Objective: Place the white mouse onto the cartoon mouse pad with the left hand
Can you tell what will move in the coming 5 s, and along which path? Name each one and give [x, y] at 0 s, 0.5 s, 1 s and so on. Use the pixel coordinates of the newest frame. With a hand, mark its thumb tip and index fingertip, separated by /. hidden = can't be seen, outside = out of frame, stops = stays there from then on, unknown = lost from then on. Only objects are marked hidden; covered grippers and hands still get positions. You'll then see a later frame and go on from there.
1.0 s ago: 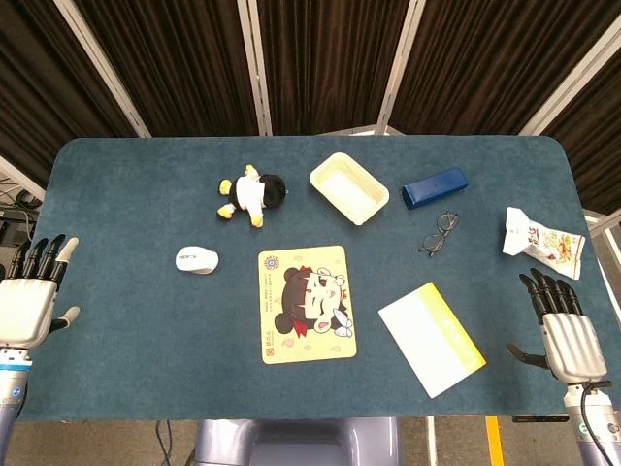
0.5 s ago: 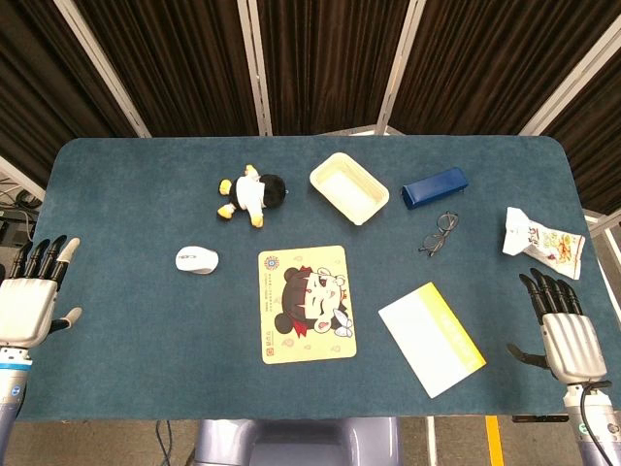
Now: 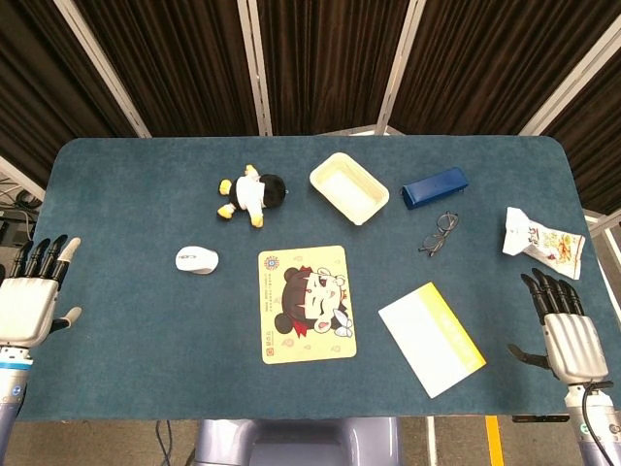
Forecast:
white computer mouse: [197, 260] [197, 260] [197, 260] [197, 260] [197, 260] [197, 260] [197, 260] [205, 257] [244, 254] [279, 274] hidden
left robot hand: [80, 310]/[78, 240] [86, 307]/[89, 237] [132, 284]/[146, 231] [167, 273]/[181, 228] [180, 276]/[196, 233] [187, 276]/[201, 232] [192, 277]/[207, 237] [198, 275]/[215, 234] [234, 271]/[260, 236] [274, 288]/[300, 267] [292, 306]/[320, 296]

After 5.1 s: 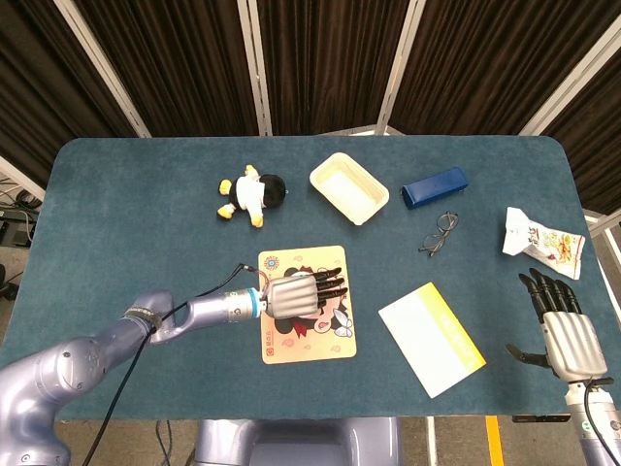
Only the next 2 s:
left robot hand: [294, 311]/[324, 303] [296, 314]/[326, 308] [302, 301]/[343, 286] [252, 278]/[299, 248] [124, 267]/[141, 207]

